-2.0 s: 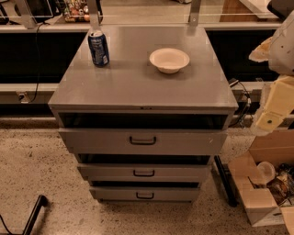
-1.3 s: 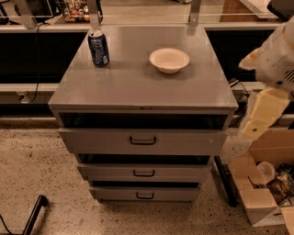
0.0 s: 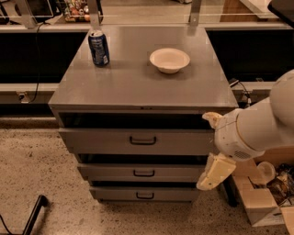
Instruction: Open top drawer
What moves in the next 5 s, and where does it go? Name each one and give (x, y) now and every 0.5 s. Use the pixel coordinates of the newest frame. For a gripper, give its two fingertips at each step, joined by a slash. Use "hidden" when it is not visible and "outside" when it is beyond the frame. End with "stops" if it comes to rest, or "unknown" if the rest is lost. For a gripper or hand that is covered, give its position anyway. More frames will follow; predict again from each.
gray top drawer: (143, 135) (143, 135) (143, 135) (143, 135) (143, 135) (143, 135) (143, 135) (143, 136) (142, 137) (142, 140) (142, 143)
robot gripper: (204, 116)/(200, 187) (200, 123)/(195, 188) (195, 124)/(192, 185) (189, 124)/(187, 182) (187, 123)/(186, 178) (188, 121)/(187, 174) (187, 120)/(186, 170) (185, 125)/(183, 166) (184, 130)/(182, 167) (184, 137)/(183, 177) (183, 144)/(183, 186)

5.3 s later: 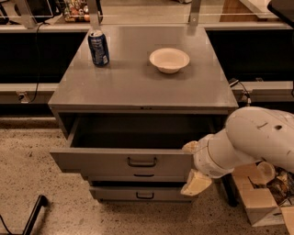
gray top drawer: (142, 145) (142, 145) (142, 145) (142, 145) (142, 145) (142, 145) (142, 148) (142, 152) (141, 159) stops
robot gripper: (183, 149)/(183, 193) (185, 141)/(185, 186) (187, 132)/(187, 169) (185, 130)/(185, 151) (182, 134)/(182, 138) (180, 140)/(180, 144) (178, 146)/(179, 150) (177, 155)/(178, 159) (178, 170)/(179, 175) (180, 168)/(181, 173) (182, 165)/(184, 170)

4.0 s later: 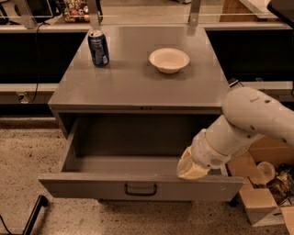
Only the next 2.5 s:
robot gripper: (178, 170)/(179, 175) (180, 168)/(181, 173) (182, 165)/(184, 170) (183, 160)/(186, 172) (184, 150)/(188, 183) (184, 140)/(190, 194)

